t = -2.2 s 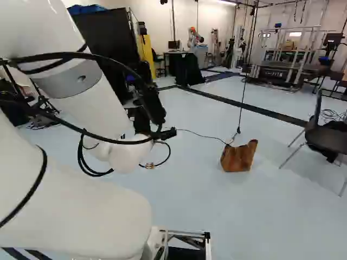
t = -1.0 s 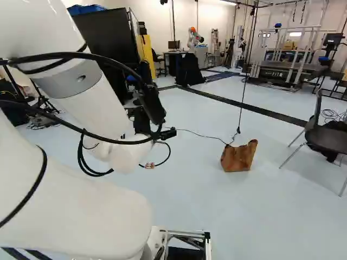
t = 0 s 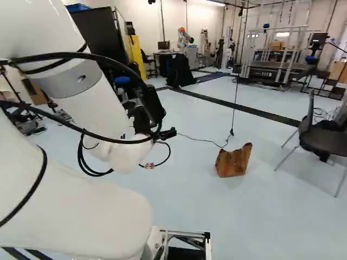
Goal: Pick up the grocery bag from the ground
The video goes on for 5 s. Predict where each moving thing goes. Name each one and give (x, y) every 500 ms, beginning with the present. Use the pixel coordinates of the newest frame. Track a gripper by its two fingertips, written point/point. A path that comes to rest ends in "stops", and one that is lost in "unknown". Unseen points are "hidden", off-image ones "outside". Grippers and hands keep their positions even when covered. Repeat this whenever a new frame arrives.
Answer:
brown paper grocery bag: (233, 161) (214, 160) (199, 162) (192, 169) (190, 179) (187, 186) stops
black two-finger gripper: (176, 133)/(167, 121) (176, 133)/(167, 121) (176, 133)/(167, 121) (176, 133)/(167, 121) (176, 133)/(167, 121) (177, 129)/(168, 119) (179, 128)/(170, 118) (182, 132)/(171, 123) (185, 139)/(173, 131) (186, 146)/(173, 138) (187, 153)/(173, 145)

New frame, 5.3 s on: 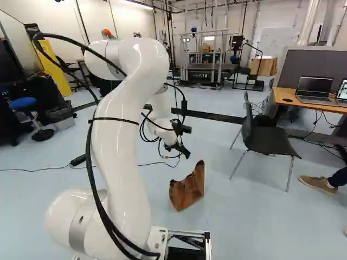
black two-finger gripper: (188, 158)/(173, 149) (189, 162)/(175, 154) (190, 167)/(176, 158) (191, 170)/(177, 162) (192, 173)/(179, 165) (193, 175)/(181, 166) (194, 178)/(182, 169) (194, 181)/(182, 172) (194, 184)/(182, 175) (192, 184)/(183, 178) (189, 182)/(187, 180)

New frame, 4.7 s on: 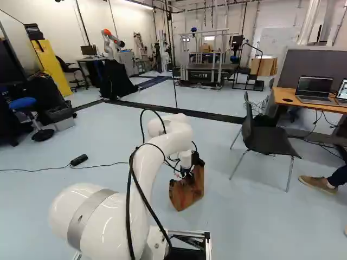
brown paper grocery bag: (187, 187) (186, 186) (185, 184) (182, 182) (180, 181) (178, 180) (176, 180) (174, 179) (171, 178) (170, 178) (168, 178)
black two-finger gripper: (191, 184)/(184, 179) (188, 181)/(186, 179) (187, 178)/(185, 177) (185, 176)/(183, 175) (183, 176)/(180, 175) (180, 176)/(178, 174) (178, 175)/(176, 174) (175, 175)/(173, 174) (174, 174)/(172, 172) (172, 173)/(170, 172) (170, 173)/(168, 171)

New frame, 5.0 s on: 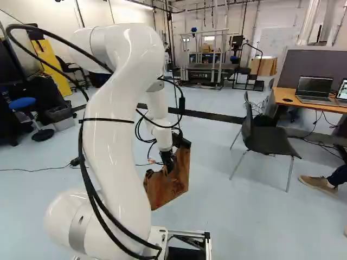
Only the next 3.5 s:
brown paper grocery bag: (168, 178) (168, 176) (170, 170) (174, 162) (174, 150) (171, 140) (167, 134) (164, 130)
black two-finger gripper: (170, 173)/(168, 171) (171, 171)/(168, 169) (172, 166)/(170, 164) (174, 158)/(173, 156) (174, 148)/(173, 147) (171, 141)/(170, 139) (168, 136)/(166, 135) (165, 134)/(164, 133)

